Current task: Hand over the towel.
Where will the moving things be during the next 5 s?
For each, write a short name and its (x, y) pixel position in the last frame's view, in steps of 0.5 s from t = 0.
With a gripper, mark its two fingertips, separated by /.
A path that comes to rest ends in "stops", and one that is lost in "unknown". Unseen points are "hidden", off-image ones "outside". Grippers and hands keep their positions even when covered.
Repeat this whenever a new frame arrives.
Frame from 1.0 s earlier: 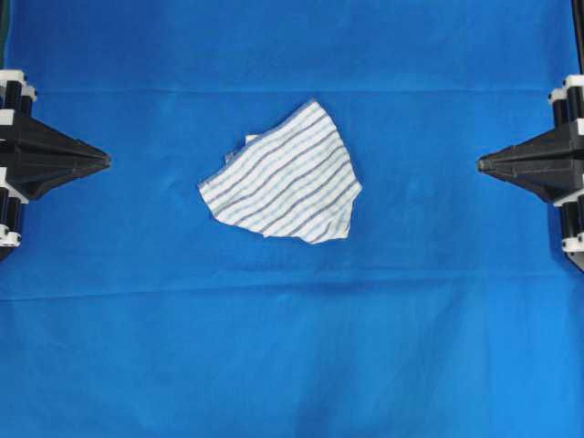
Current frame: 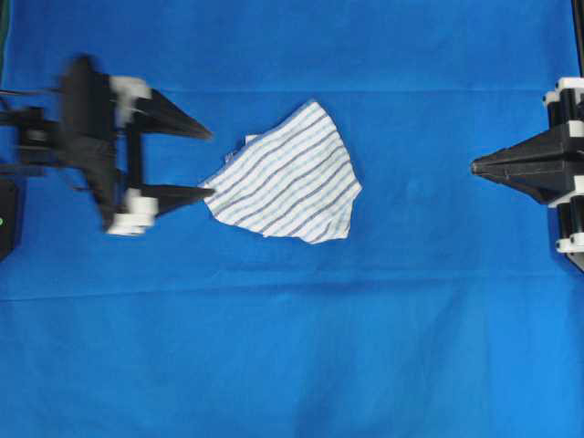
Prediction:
white towel with blue stripes: (287, 178) (289, 178) (291, 178) (293, 178) (272, 151) (261, 158) (253, 162) (244, 162) (226, 169) (231, 176) (246, 171)
robot's left gripper: (211, 126)/(215, 197) (252, 171)/(257, 229) (258, 185)/(262, 223) (255, 187)/(255, 193) (224, 131)/(224, 139) (217, 139)/(217, 147) (217, 141)/(217, 149) (217, 141)/(217, 150) (217, 142)/(217, 150) (219, 147)/(219, 155) (210, 112)/(209, 184)
robot's right gripper: (468, 191)/(466, 169) (456, 195)/(454, 174) (454, 196)/(452, 175) (454, 196)/(452, 175) (454, 196)/(452, 175) (451, 197)/(449, 176) (411, 220)/(405, 151) (281, 224)/(281, 145) (226, 225)/(229, 148) (227, 197)/(228, 171) (250, 195)/(251, 170)

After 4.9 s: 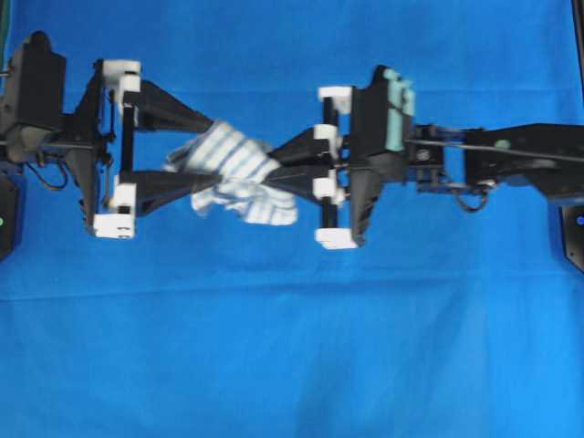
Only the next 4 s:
white towel with blue stripes: (234, 172) (318, 165) (317, 172) (293, 183) (291, 186) (295, 186) (299, 187) stops
robot's left gripper: (216, 121)/(215, 174) (163, 104)/(159, 189) (156, 104)/(152, 189) (158, 105)/(154, 190) (160, 106)/(156, 190) (160, 106)/(156, 190) (159, 106)/(155, 190) (160, 105)/(156, 189) (128, 108)/(122, 192)
robot's right gripper: (239, 196)/(240, 171) (340, 186)/(340, 160) (350, 187)/(349, 161) (305, 196)/(307, 176) (300, 207)/(303, 188) (303, 223)/(311, 166) (329, 187)/(334, 112) (356, 188)/(358, 108) (423, 183)/(424, 100)

